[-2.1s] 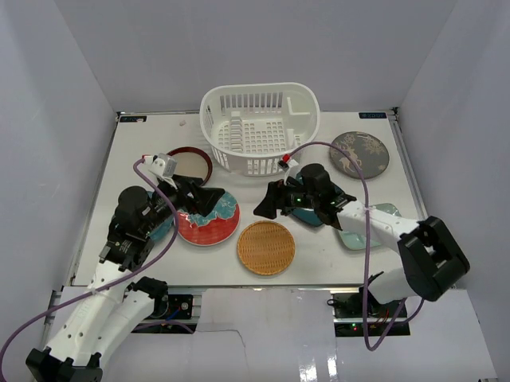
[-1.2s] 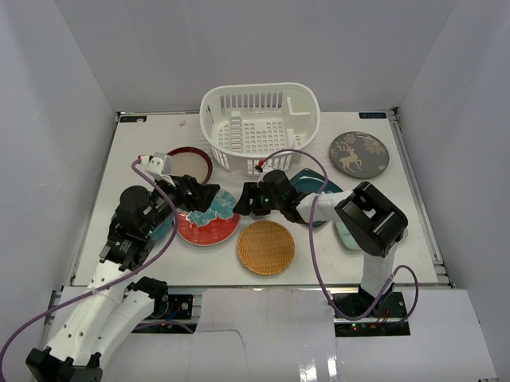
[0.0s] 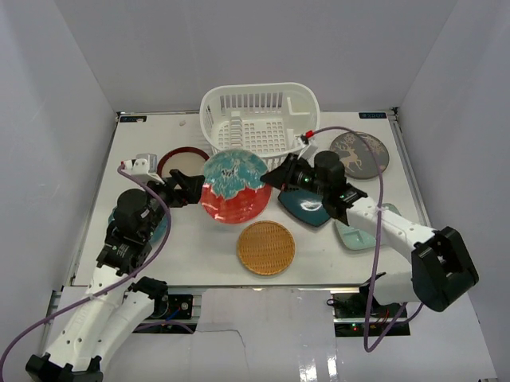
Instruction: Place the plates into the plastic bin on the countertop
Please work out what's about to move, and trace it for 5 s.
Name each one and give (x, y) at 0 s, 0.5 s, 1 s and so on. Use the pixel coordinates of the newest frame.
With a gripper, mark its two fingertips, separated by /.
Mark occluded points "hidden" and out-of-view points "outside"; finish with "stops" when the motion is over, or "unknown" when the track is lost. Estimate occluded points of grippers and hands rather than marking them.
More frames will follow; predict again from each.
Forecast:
red and teal flower plate: (235, 185) (252, 129) (256, 125) (260, 134) stops
dark teal square plate: (312, 197) (312, 197) (312, 197) (312, 197) (312, 197) (312, 197) (310, 198) (297, 204) (282, 204) (286, 202) (285, 178)
robot's left gripper: (178, 176)/(203, 175) (194, 184)/(215, 182) (217, 201)/(234, 197) (242, 210)/(259, 207) (268, 202)/(284, 201) (277, 201)/(290, 200) (285, 199)/(287, 198) (269, 203)/(270, 202) (255, 201)/(256, 201) (257, 198)/(257, 198) (251, 198)/(258, 193)
robot's right gripper: (262, 176)/(262, 176) (278, 87)/(278, 87) (278, 116)/(279, 117) (276, 116)/(292, 121) (297, 125)/(299, 125) (301, 190)/(307, 190) (303, 198)/(309, 198) (297, 210)/(314, 209) (302, 209)/(319, 212) (298, 206)/(310, 212) (303, 196)/(303, 197)

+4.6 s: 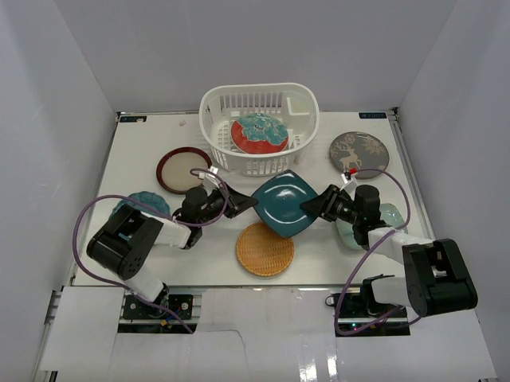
dark teal square plate: (287, 204) (285, 167) (276, 122) (266, 110) (261, 124) (262, 132) stops
grey deer plate: (359, 154) (359, 154) (359, 154) (359, 154) (359, 154) (359, 154) (358, 153) (357, 152) (352, 149) (315, 138) (278, 127)
robot's left gripper: (257, 200)/(258, 200) (244, 187)/(256, 184) (205, 178)/(227, 179) (186, 177)/(212, 178) (188, 178)/(213, 180) (186, 178)/(211, 180) (187, 178)/(212, 181) (196, 180)/(219, 186) (196, 180)/(219, 186) (193, 179)/(217, 184) (189, 178)/(213, 182)
robot's right gripper: (301, 204)/(305, 206) (303, 182)/(304, 182) (296, 116)/(297, 117) (278, 111)/(280, 112) (269, 120)/(283, 125) (275, 121)/(296, 122) (324, 108)/(324, 108) (376, 168)/(384, 182) (368, 166)/(368, 166) (379, 144)/(379, 144) (304, 93)/(304, 93)

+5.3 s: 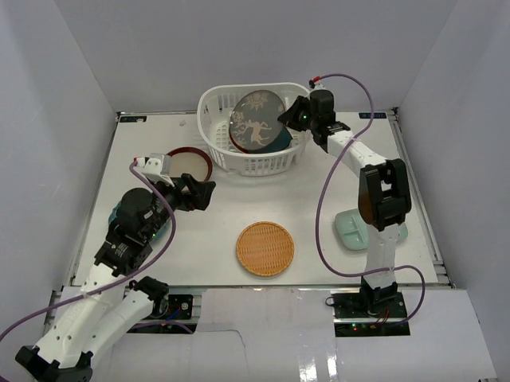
grey deer plate: (257, 120) (257, 126) (259, 130) (261, 132) (261, 132) (261, 132) (261, 132) (261, 132) (261, 132) (261, 132) hidden
beige plate with dark red rim: (184, 169) (184, 169) (184, 169) (184, 169) (184, 169) (184, 169) (186, 169) (215, 136) (244, 100) (265, 128) (262, 133)
robot's left gripper: (189, 178)/(214, 181) (191, 179)/(216, 181) (194, 178)/(218, 175) (166, 167)/(179, 157) (155, 176)/(166, 166) (159, 174)/(166, 168) (162, 174)/(162, 174) (136, 142)/(136, 142) (212, 102)/(212, 102) (241, 126)/(241, 126) (231, 126)/(249, 120)
robot's right gripper: (280, 117)/(280, 117) (275, 120)/(286, 125) (274, 105)/(294, 109) (258, 174)/(259, 174) (250, 203)/(256, 199) (249, 204)/(255, 199) (249, 204)/(255, 200) (265, 196)/(274, 190) (285, 196)/(285, 196) (292, 200)/(292, 200) (283, 207)/(292, 203)

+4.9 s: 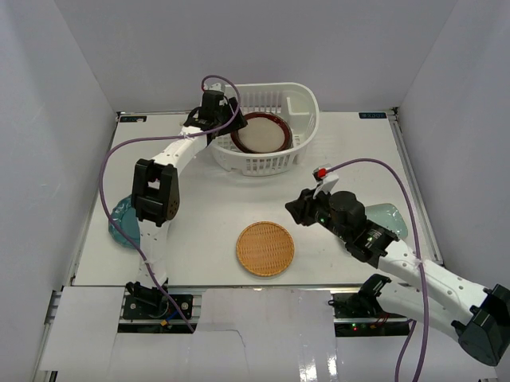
teal scalloped plate: (139, 219) (139, 219) (139, 219) (139, 219) (138, 219) (165, 220) (213, 165) (259, 111) (267, 124) (267, 127) (266, 131)
robot's left gripper: (231, 127)/(246, 123) (223, 109)/(244, 103) (181, 138)/(205, 138) (187, 165)/(211, 171) (185, 167)/(209, 174) (179, 168)/(204, 172) (171, 167)/(196, 169) (183, 169)/(207, 172) (207, 180)/(227, 182) (245, 205)/(264, 209) (268, 211)/(289, 216)
robot's right gripper: (286, 205)/(292, 202) (262, 215)/(279, 208) (198, 230)/(212, 223) (167, 224)/(178, 224) (159, 217)/(163, 218) (182, 222)/(183, 222) (232, 157)/(232, 157) (280, 116)/(281, 117) (283, 120)/(290, 123) (279, 118)/(300, 119) (274, 125)/(295, 121)

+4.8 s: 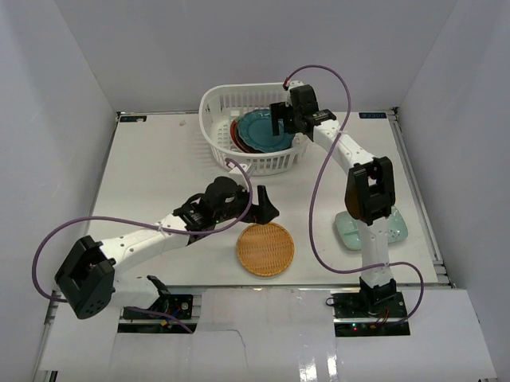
pale green rectangular plate: (371, 227) (371, 227) (371, 227) (371, 234) (363, 233) (329, 162) (282, 106) (262, 118) (262, 127) stops
orange woven plate: (265, 248) (265, 248) (265, 248) (265, 248) (265, 248) (265, 248) (265, 248) (265, 248) (265, 248) (264, 249) (263, 232)
robot's left gripper: (258, 208)/(278, 213) (289, 214)/(309, 219) (325, 213)/(341, 222) (339, 218)/(343, 221) (336, 221)/(336, 221) (314, 163)/(314, 163) (234, 94)/(234, 94) (237, 122)/(237, 122) (232, 127)/(238, 125) (223, 123)/(242, 118) (194, 117)/(217, 116)
robot's right gripper: (275, 129)/(297, 125) (325, 111)/(327, 111) (321, 163)/(330, 163) (321, 170)/(331, 168) (328, 170)/(338, 168) (342, 165)/(353, 161) (311, 181)/(321, 180) (284, 219)/(300, 218) (278, 239)/(293, 238) (280, 241)/(286, 241) (281, 225)/(281, 225)

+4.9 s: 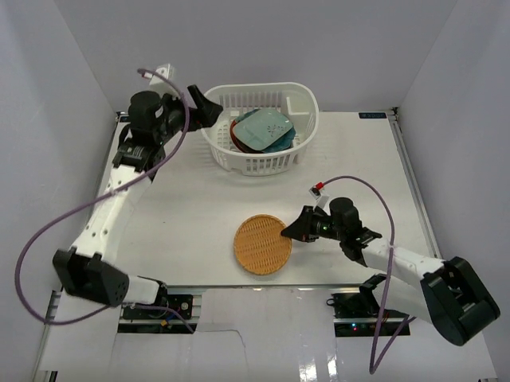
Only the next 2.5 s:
orange woven plate: (262, 244) (266, 126) (267, 127) (275, 126) (282, 125) (282, 125)
robot's left gripper: (198, 109)/(221, 107) (180, 181)/(204, 181) (181, 187)/(205, 188) (179, 186)/(204, 187) (176, 164)/(200, 166) unknown
robot's right gripper: (282, 232)/(282, 232) (292, 125)/(292, 125) (282, 114)/(283, 114) (285, 111)/(303, 116) (304, 124)/(327, 122) unknown

